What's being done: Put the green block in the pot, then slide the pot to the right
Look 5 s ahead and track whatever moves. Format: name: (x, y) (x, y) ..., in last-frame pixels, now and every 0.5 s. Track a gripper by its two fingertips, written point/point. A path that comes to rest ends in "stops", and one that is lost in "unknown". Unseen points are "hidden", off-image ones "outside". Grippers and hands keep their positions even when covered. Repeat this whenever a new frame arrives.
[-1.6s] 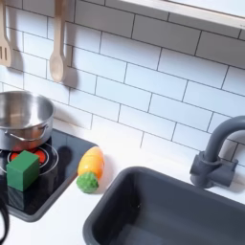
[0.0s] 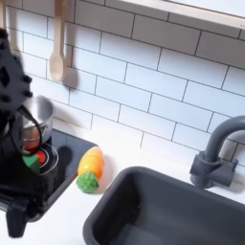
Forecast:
black robot gripper: (0, 222)/(15, 237) (0, 195)/(22, 208) (0, 168)/(28, 179) (0, 157)/(33, 168) (1, 158)/(36, 169) (2, 159)/(40, 171) (2, 165)/(39, 178) (2, 172)/(38, 185) (0, 178)/(34, 191) (1, 181)/(33, 192) (3, 185)/(29, 193)

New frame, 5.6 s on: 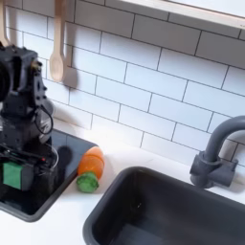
green block: (18, 170) (10, 150) (9, 123) (12, 104) (15, 93) (17, 93) (16, 109) (23, 117) (25, 118) (30, 124) (34, 130)
steel pot: (19, 121) (19, 121) (19, 121) (19, 121) (19, 121) (19, 121) (19, 121) (19, 121) (19, 121) (23, 126) (28, 132)
black robot gripper: (0, 183)/(25, 190) (0, 163)/(20, 169) (0, 135)/(21, 140) (1, 115)/(24, 120) (2, 103)/(26, 107) (4, 102)/(28, 107) (3, 101)/(29, 107) (0, 106)/(32, 114) (0, 115)/(30, 124) (4, 122)/(36, 132) (9, 130)/(41, 139)

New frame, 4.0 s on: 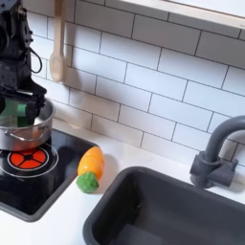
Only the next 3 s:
green block: (25, 118) (30, 124) (34, 130) (39, 137) (43, 143) (47, 149) (50, 153)
steel pot: (19, 121) (23, 126) (28, 132) (32, 138) (36, 144) (40, 150) (43, 154)
black robot gripper: (0, 115)/(30, 124) (4, 122)/(36, 132) (9, 130)/(41, 139) (13, 137)/(47, 147) (18, 143)/(52, 154) (23, 149)/(57, 160) (26, 153)/(60, 164)

